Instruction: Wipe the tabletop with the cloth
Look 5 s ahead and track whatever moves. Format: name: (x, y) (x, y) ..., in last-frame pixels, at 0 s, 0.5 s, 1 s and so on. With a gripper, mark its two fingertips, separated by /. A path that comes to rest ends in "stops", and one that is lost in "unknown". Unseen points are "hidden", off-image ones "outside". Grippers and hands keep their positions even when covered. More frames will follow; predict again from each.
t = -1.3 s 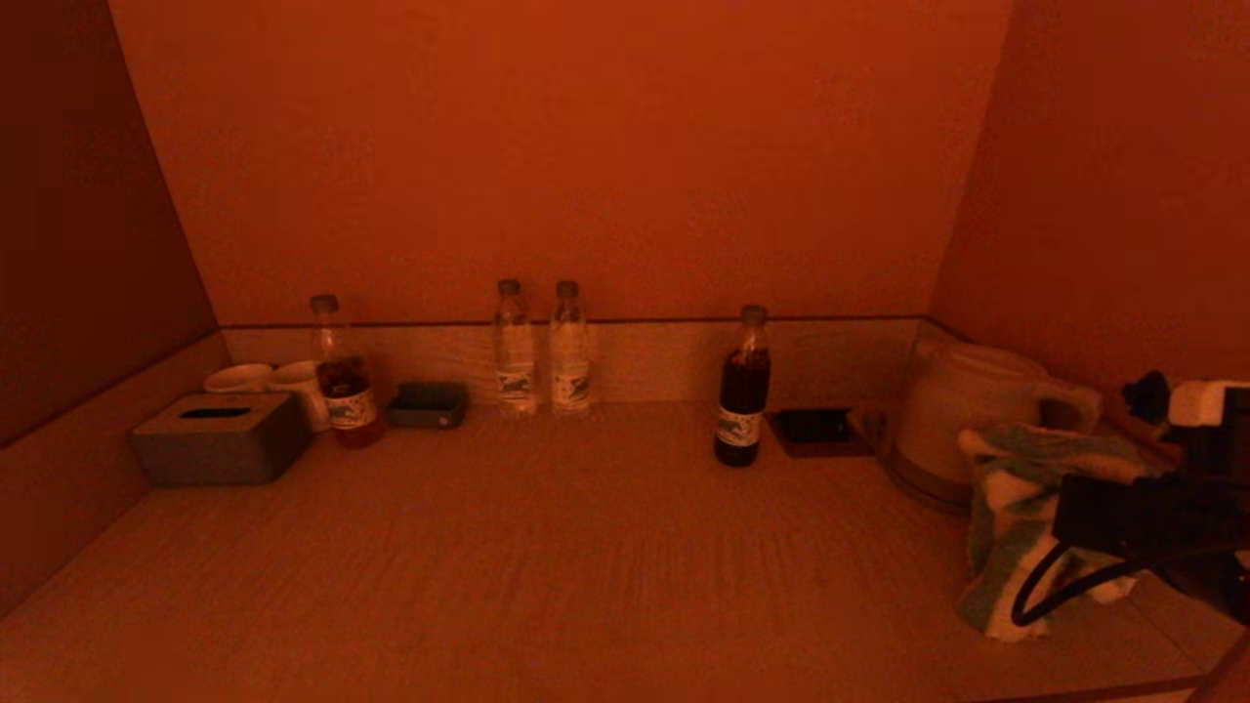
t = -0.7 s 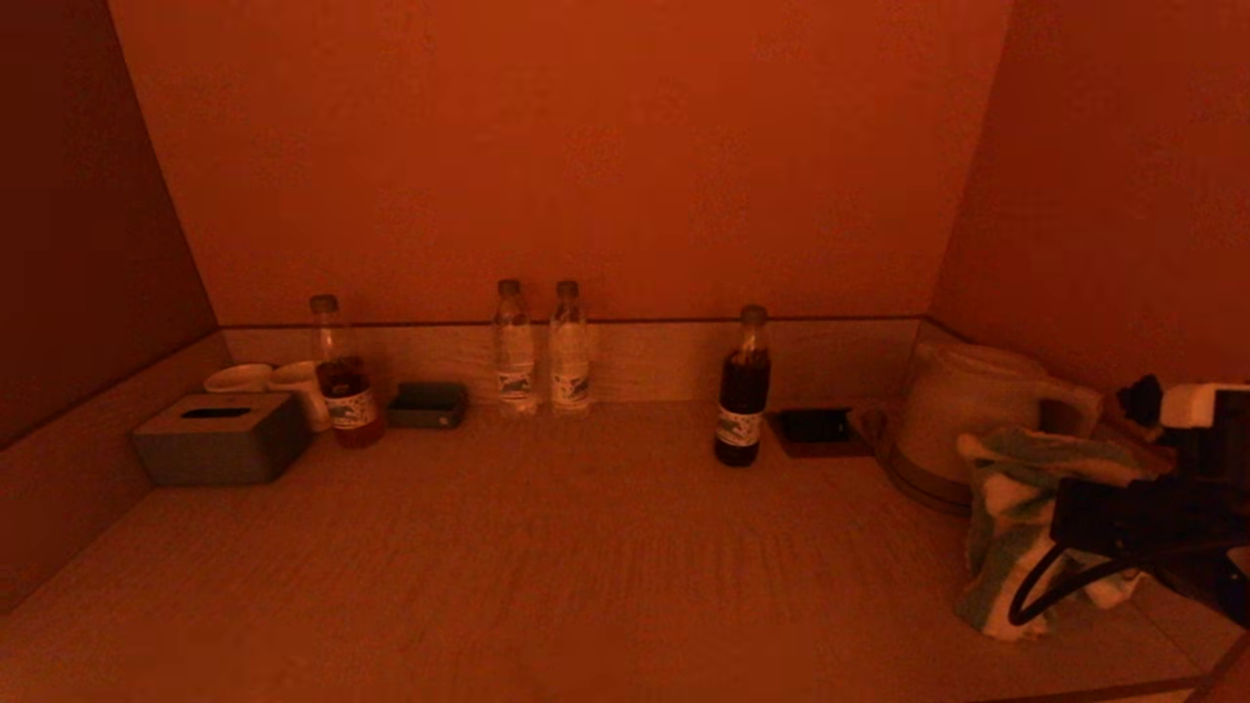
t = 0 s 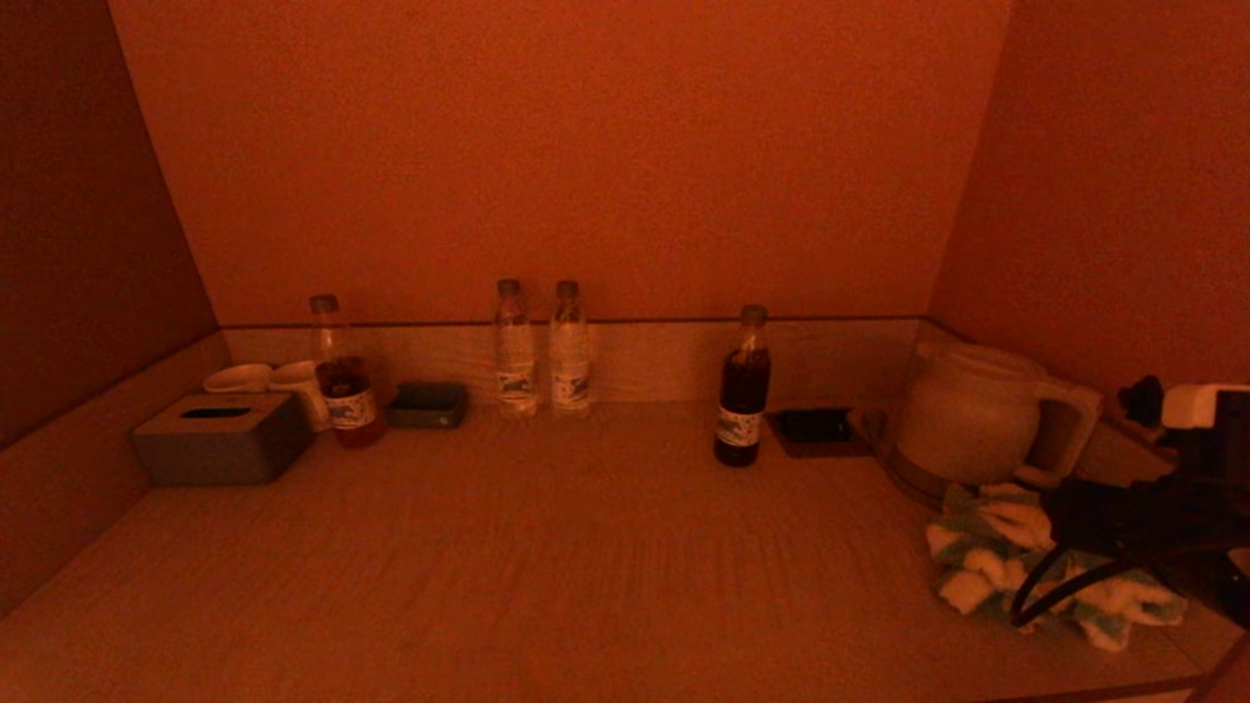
robot's right gripper: (1037, 485)/(1135, 504) (1030, 484)/(1155, 508) (1102, 472)/(1141, 479) (1166, 463)/(1167, 463) outside outside outside outside outside outside outside

